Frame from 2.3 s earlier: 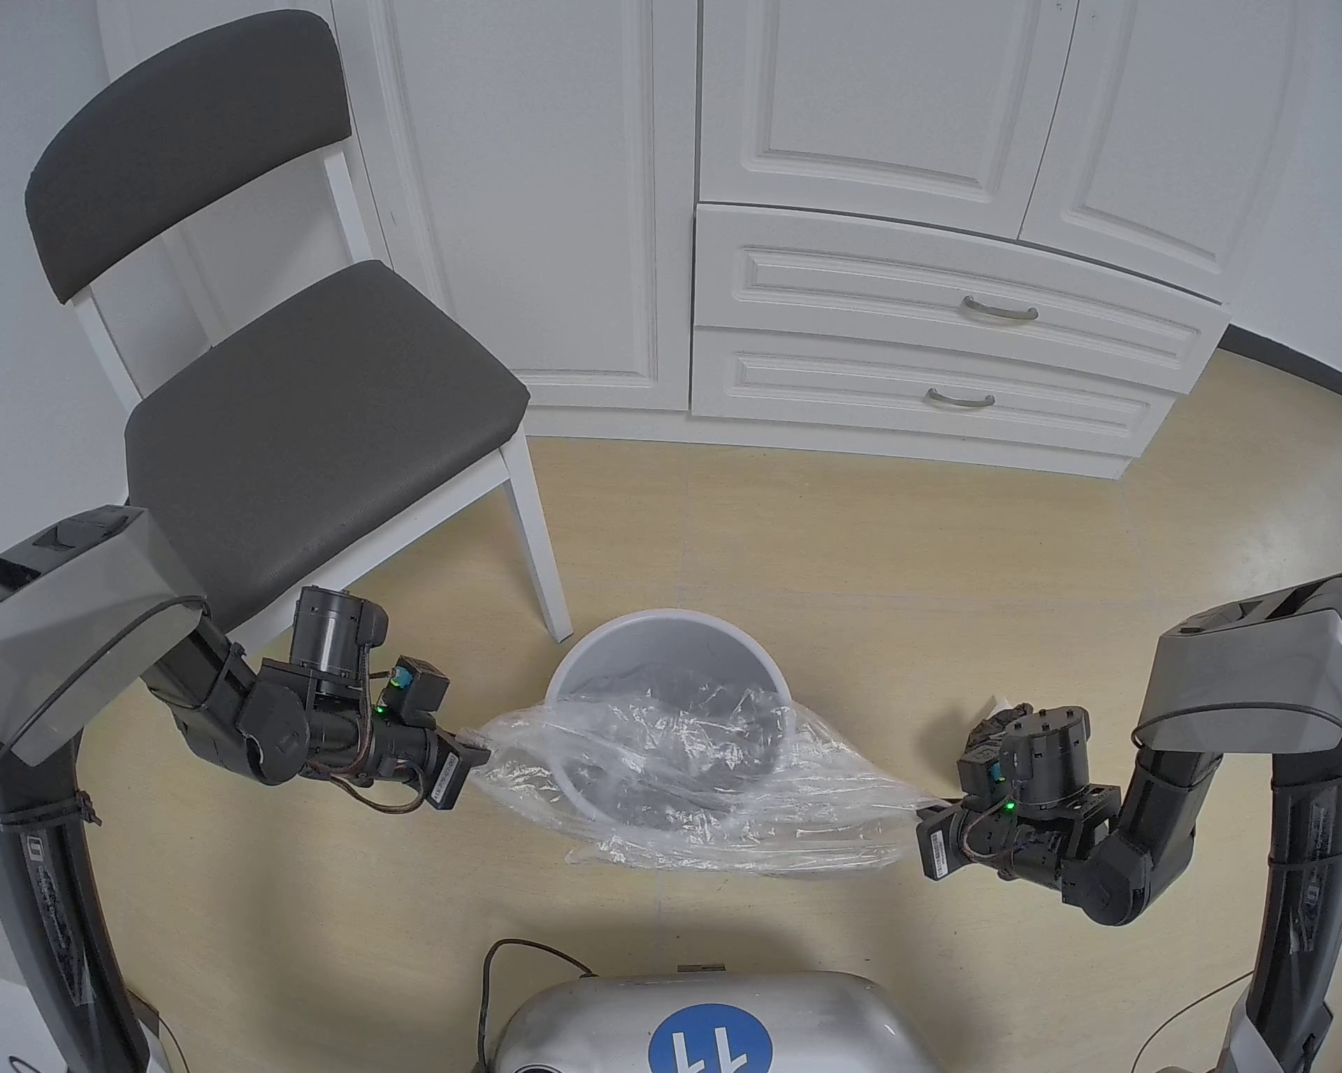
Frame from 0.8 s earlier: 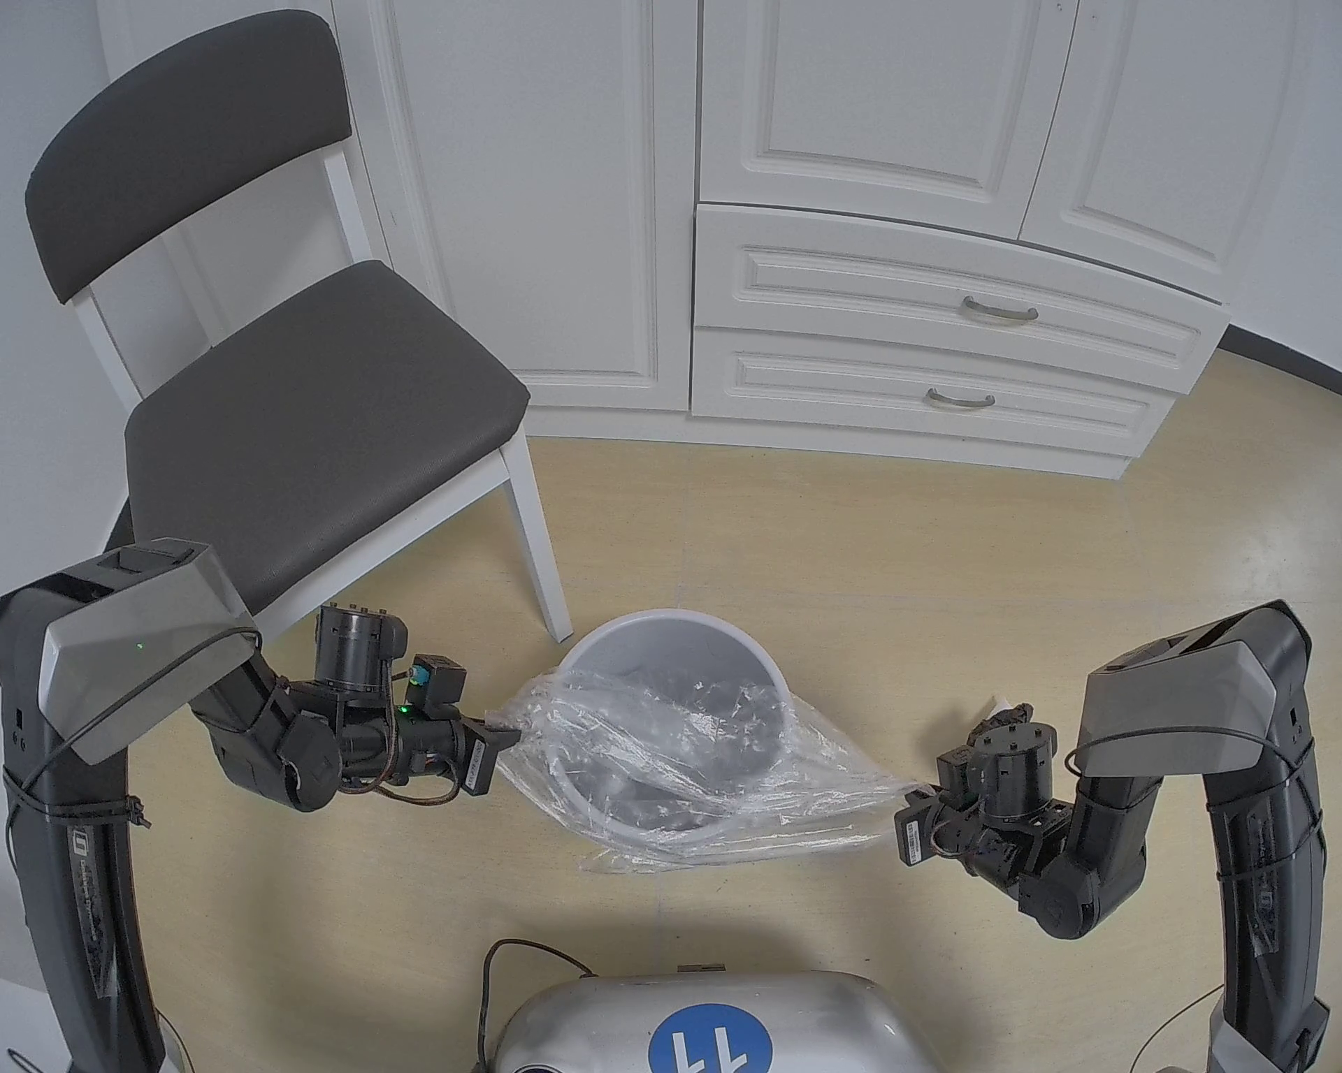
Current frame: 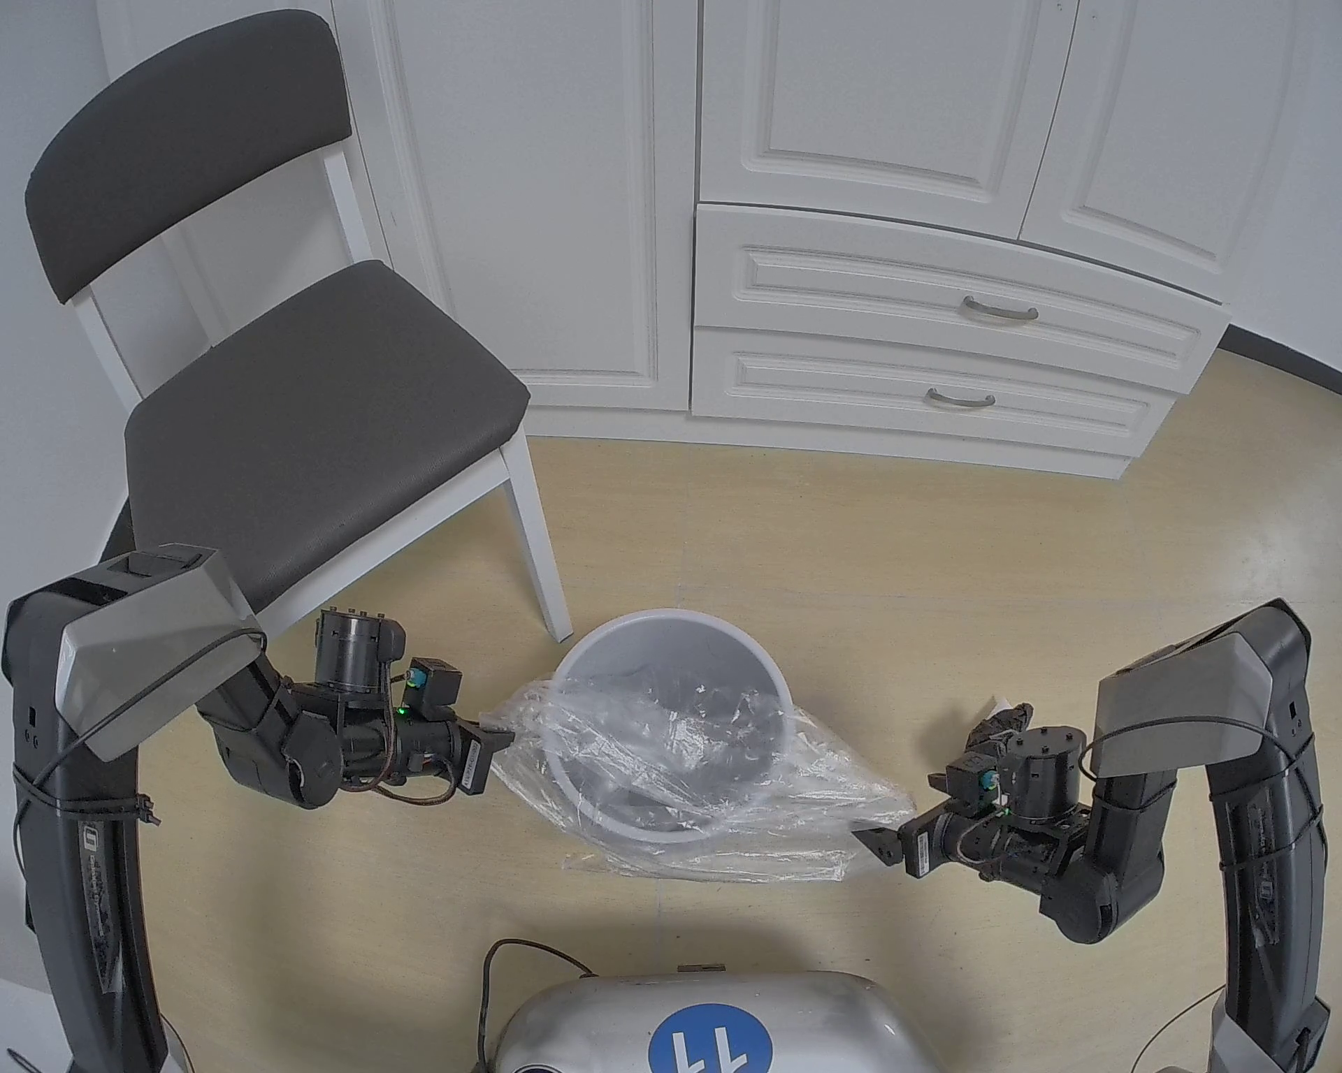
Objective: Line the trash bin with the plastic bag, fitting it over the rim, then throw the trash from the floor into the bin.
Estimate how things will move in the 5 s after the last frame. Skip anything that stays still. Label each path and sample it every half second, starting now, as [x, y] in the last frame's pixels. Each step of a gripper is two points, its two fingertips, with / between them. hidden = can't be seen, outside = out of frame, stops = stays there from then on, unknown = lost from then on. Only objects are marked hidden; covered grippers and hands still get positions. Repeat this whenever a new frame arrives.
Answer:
clear plastic bag: [692, 775] [702, 780] [697, 780] [692, 780] [690, 780] [690, 780] [689, 777] [685, 763] [682, 742] [679, 721] [676, 719]
robot's left gripper: [508, 734]/[512, 736] [510, 735]/[514, 737] [510, 736]/[513, 738] [509, 729]/[513, 732] [475, 707]/[544, 748] [470, 703]/[540, 744] [467, 702]/[537, 743] [460, 697]/[530, 736] [448, 682]/[518, 720] [441, 663]/[511, 702] [445, 666]/[516, 705]
robot's right gripper: [858, 823]/[933, 781] [925, 854]/[957, 807] [949, 821]/[982, 774] [860, 751]/[945, 717] [701, 743]/[803, 675] [660, 802]/[740, 710] [702, 799]/[773, 718] [730, 638]/[734, 635] [703, 553]/[708, 552] [690, 569]/[695, 568] [619, 556]/[710, 535]

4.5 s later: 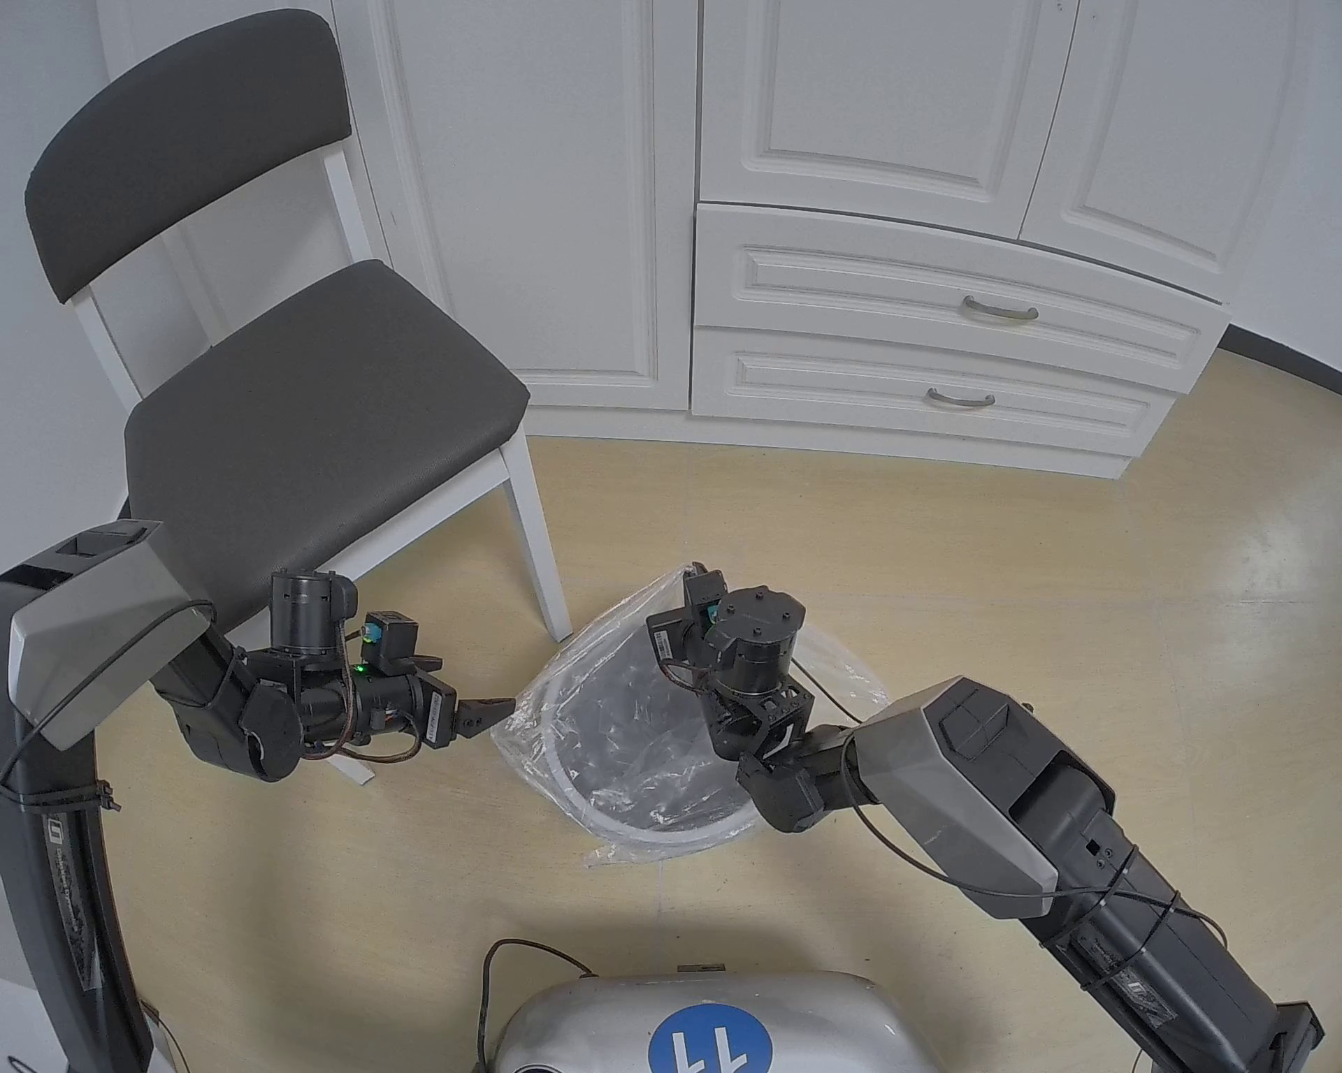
robot's left gripper: [441, 663]/[511, 702] [445, 666]/[516, 705] [469, 670]/[540, 713] [512, 637]/[600, 658] [526, 626]/[619, 638] [492, 619]/[580, 624] [473, 611]/[560, 613] [494, 636]/[580, 645] [476, 621]/[560, 625] [468, 613]/[549, 605] [471, 632]/[552, 627]
robot's right gripper: [690, 569]/[695, 568] [619, 556]/[710, 535] [623, 639]/[726, 601] [785, 670]/[894, 646] [801, 668]/[903, 657] [801, 643]/[897, 646] [806, 612]/[895, 632] [799, 608]/[885, 633] [800, 598]/[884, 625] [802, 595]/[883, 625] [800, 612]/[878, 643]

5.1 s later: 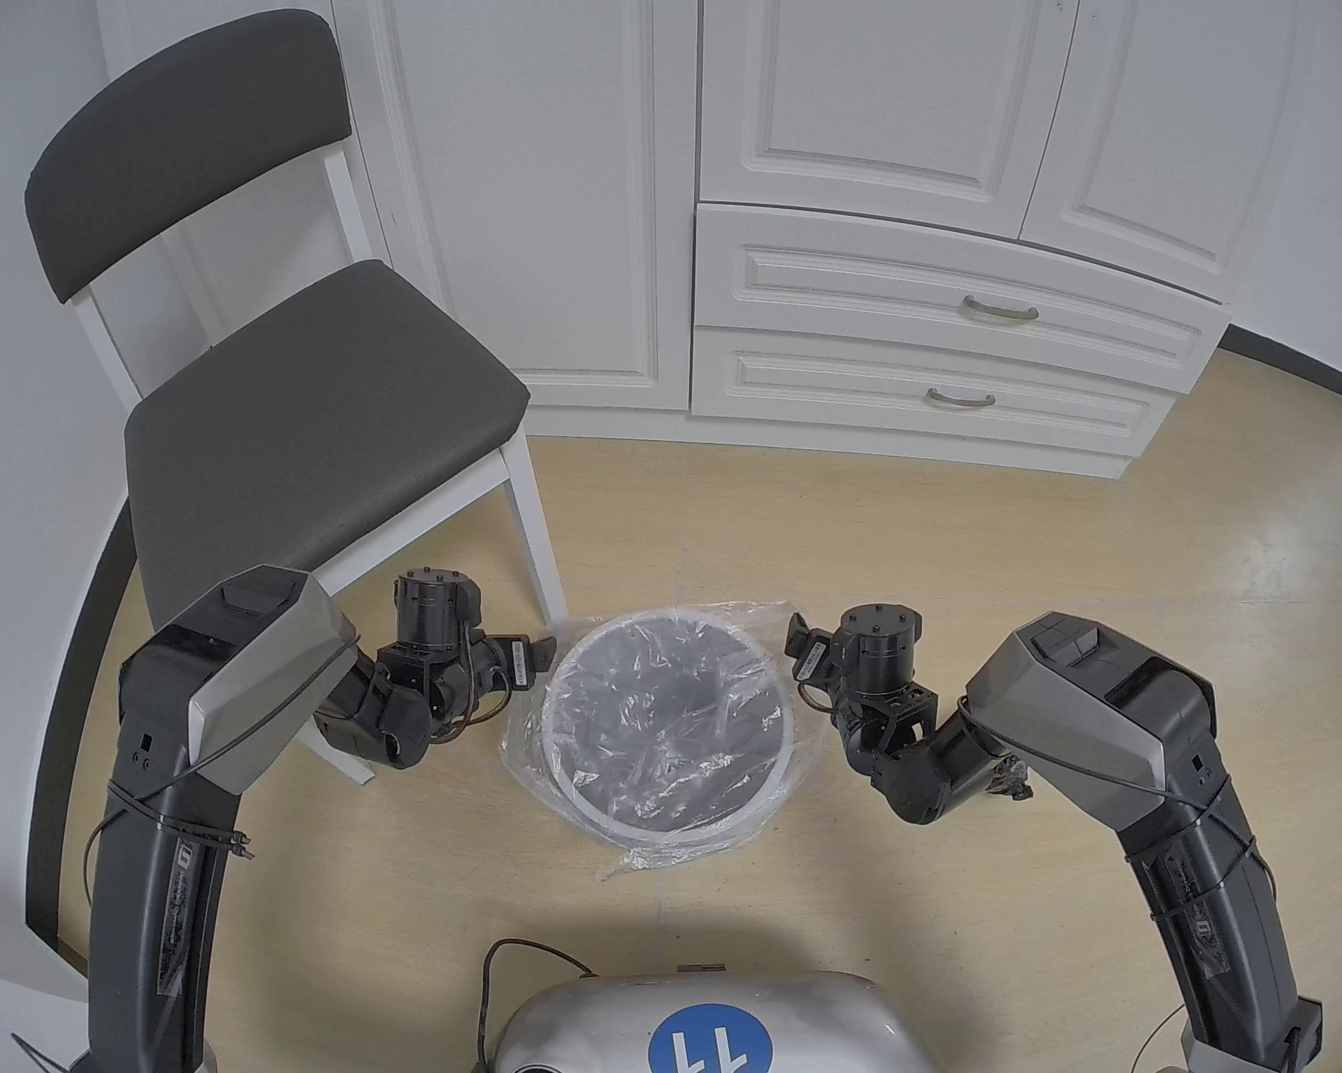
clear plastic bag: [665, 729] [665, 740] [673, 740] [670, 743] [669, 746] [671, 746] [674, 746] [677, 746] stops
robot's left gripper: [468, 642]/[550, 642] [452, 659]/[535, 666] [455, 649]/[539, 659] [452, 639]/[537, 649] [451, 640]/[536, 650] [449, 636]/[535, 647] [450, 663]/[534, 685] [465, 703]/[546, 725] [459, 709]/[540, 725] [475, 711]/[557, 724] [462, 705]/[545, 720]
robot's right gripper: [801, 618]/[879, 648] [803, 631]/[882, 659] [835, 627]/[919, 647] [818, 689]/[901, 702] [813, 717]/[892, 734] [827, 677]/[911, 695] [821, 643]/[913, 661] [809, 660]/[901, 675] [790, 681]/[883, 693] [766, 701]/[860, 711] [732, 723]/[833, 723]

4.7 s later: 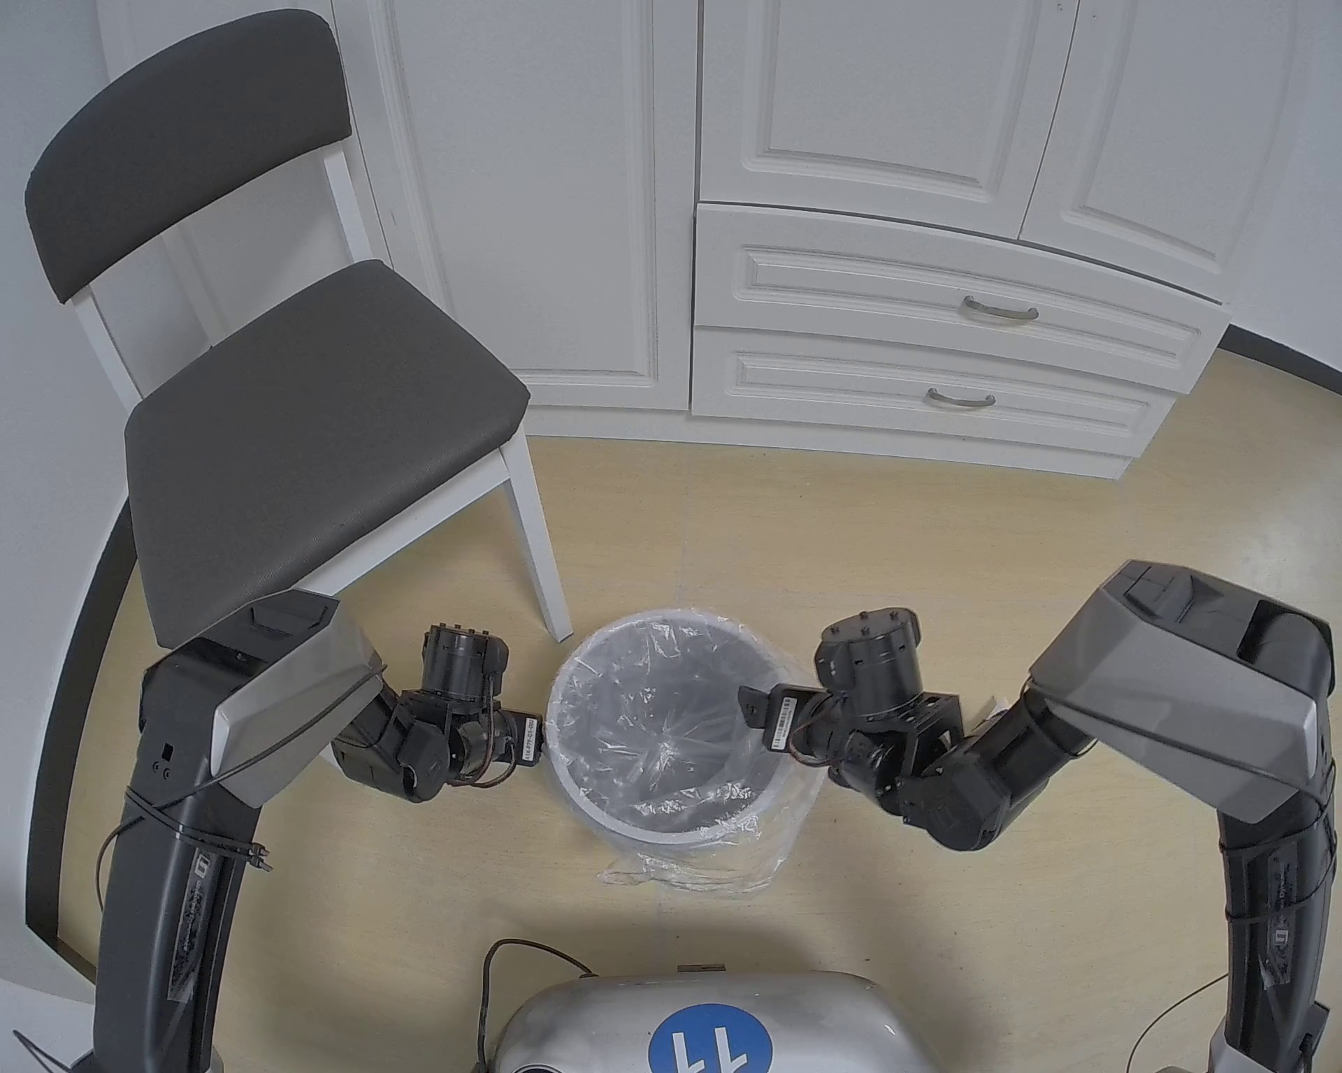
clear plastic bag: [681, 748] [691, 750] [700, 752] [709, 754] [677, 729] [652, 715] stops
round light grey trash bin: [673, 727] [681, 729] [689, 731] [696, 734] [663, 704] [640, 687] stops
robot's left gripper: [473, 714]/[554, 727] [459, 699]/[542, 715] [451, 689]/[534, 705] [433, 662]/[518, 676] [441, 632]/[530, 646] [452, 625]/[543, 641] [453, 626]/[544, 642] [469, 647]/[559, 671] [480, 671]/[566, 710] [463, 689]/[544, 733] [465, 678]/[547, 722]
robot's right gripper: [749, 691]/[844, 703] [737, 746]/[837, 739] [750, 790]/[850, 769] [694, 817]/[796, 802] [655, 763]/[754, 770] [629, 741]/[725, 760] [642, 767]/[740, 776] [668, 807]/[770, 797] [691, 763]/[793, 759] [728, 683]/[825, 694] [713, 741]/[808, 745]

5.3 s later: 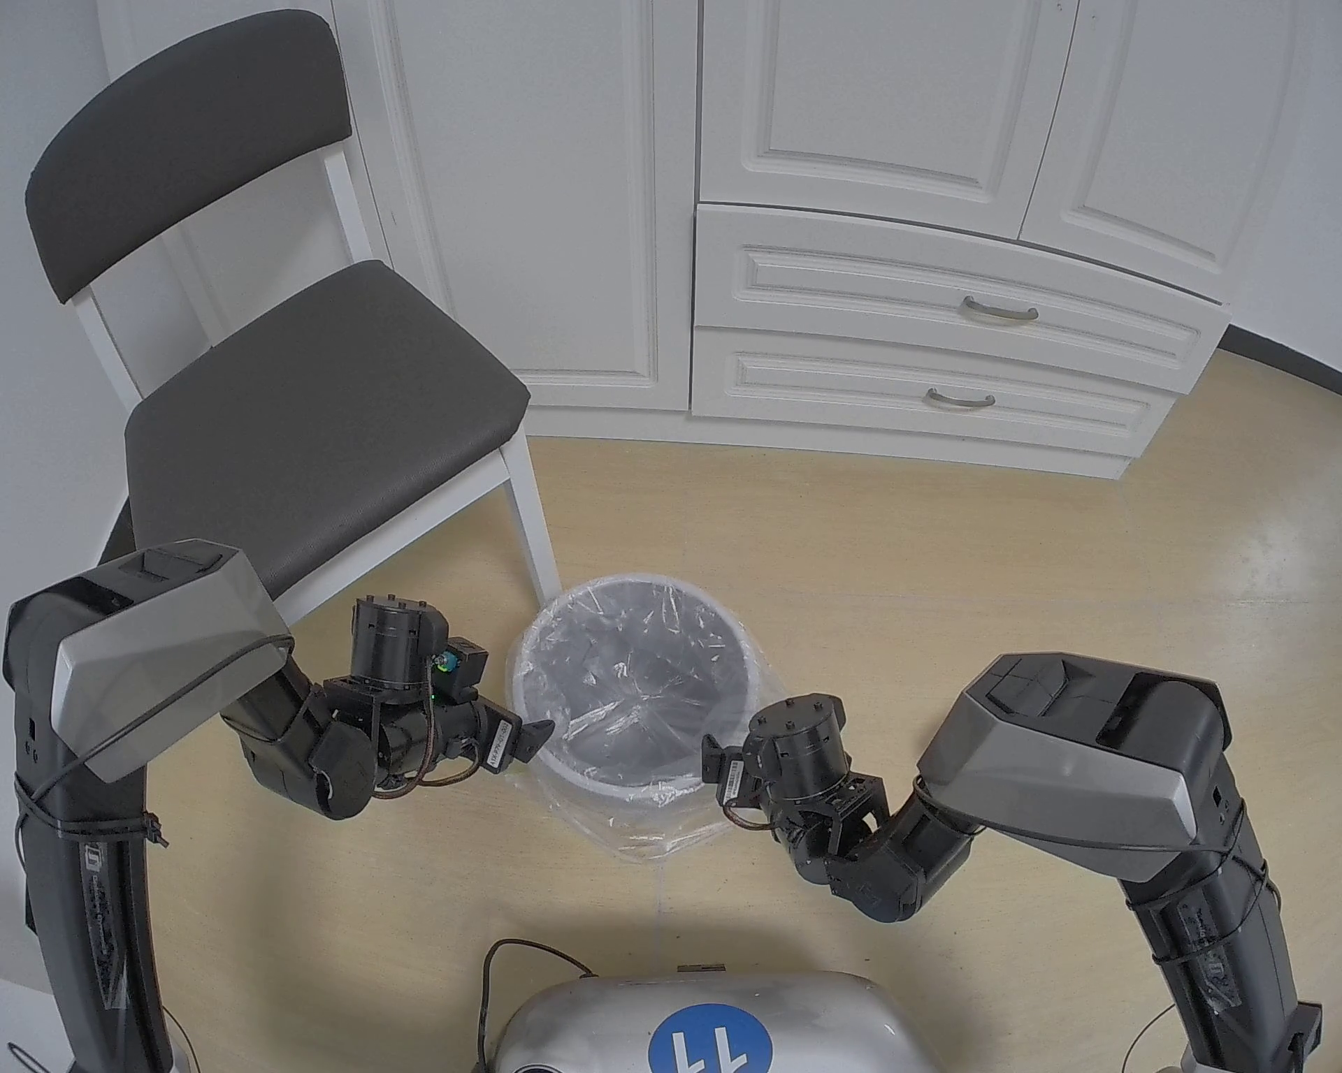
robot's left gripper: [466, 678]/[549, 723] [488, 701]/[570, 749] [488, 681]/[572, 726] [481, 661]/[566, 692] [457, 651]/[543, 676] [473, 646]/[561, 666] [468, 642]/[555, 658] [459, 640]/[546, 654] [463, 605]/[553, 612] [441, 600]/[530, 606] [401, 628]/[486, 652]
robot's right gripper: [713, 740]/[808, 744] [701, 705]/[795, 715] [701, 734]/[795, 739] stops

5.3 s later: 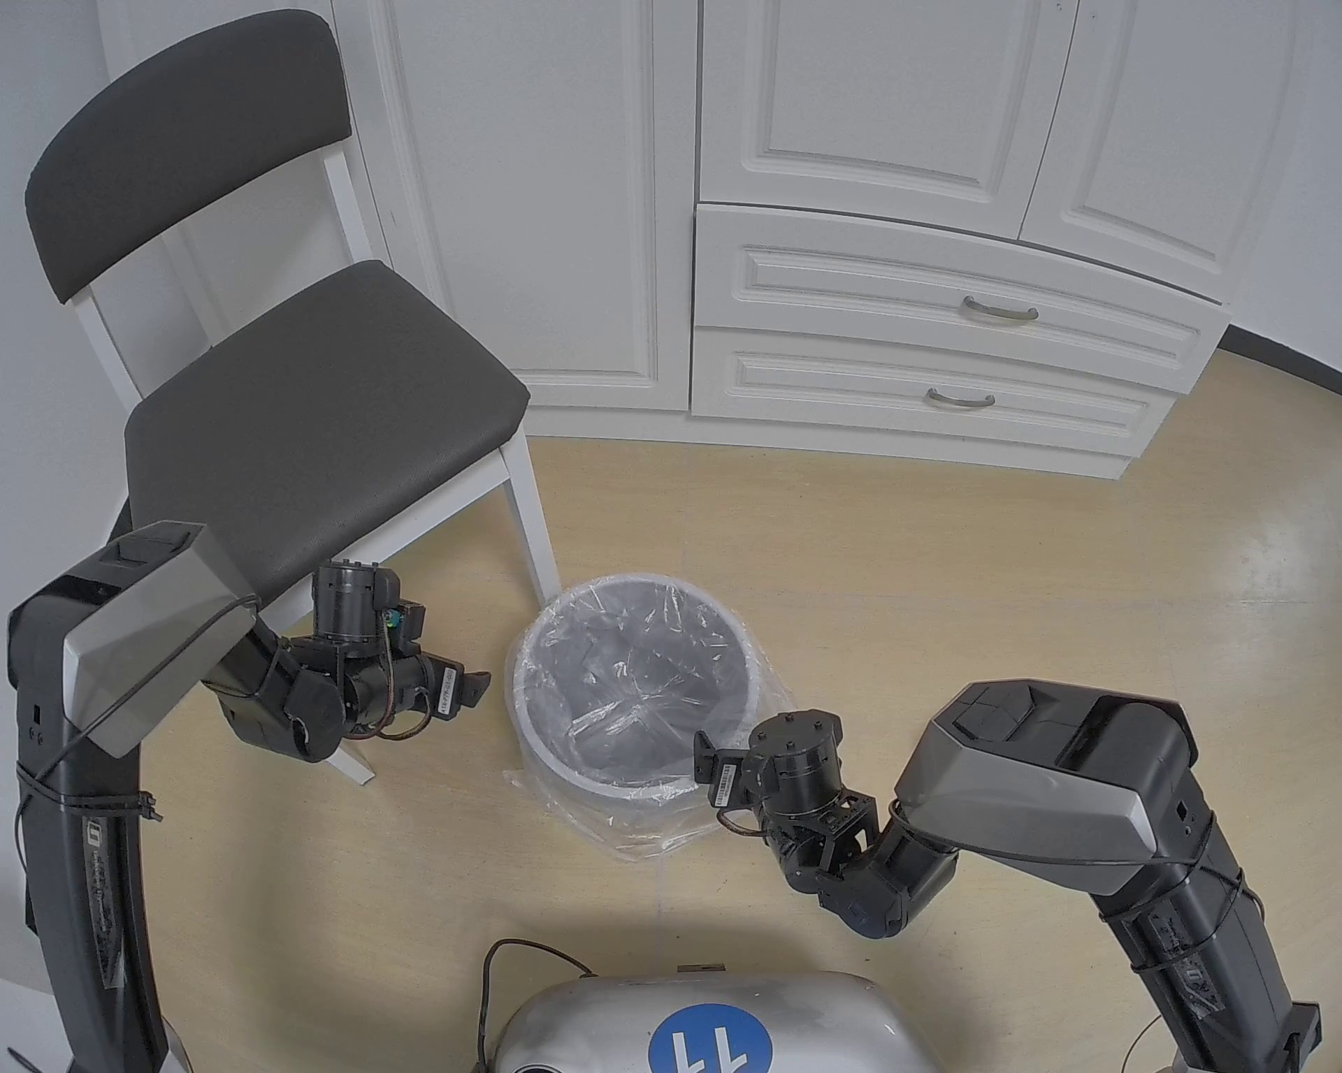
robot's left gripper: [401, 648]/[483, 674] [440, 668]/[520, 680] [447, 691]/[526, 702] [444, 698]/[524, 710] [422, 670]/[504, 682] [410, 657]/[494, 678] [428, 642]/[510, 673] [440, 639]/[523, 678] [450, 622]/[537, 670] [429, 567]/[529, 590] [380, 597]/[486, 614]
robot's right gripper: [704, 735]/[798, 739] [703, 740]/[795, 744] [704, 741]/[796, 745] [705, 733]/[799, 738] [708, 719]/[802, 726] [723, 703]/[817, 710] [747, 717]/[844, 710] [792, 716]/[892, 694] [836, 708]/[942, 661] [909, 649]/[1016, 610] [987, 657]/[1085, 632]

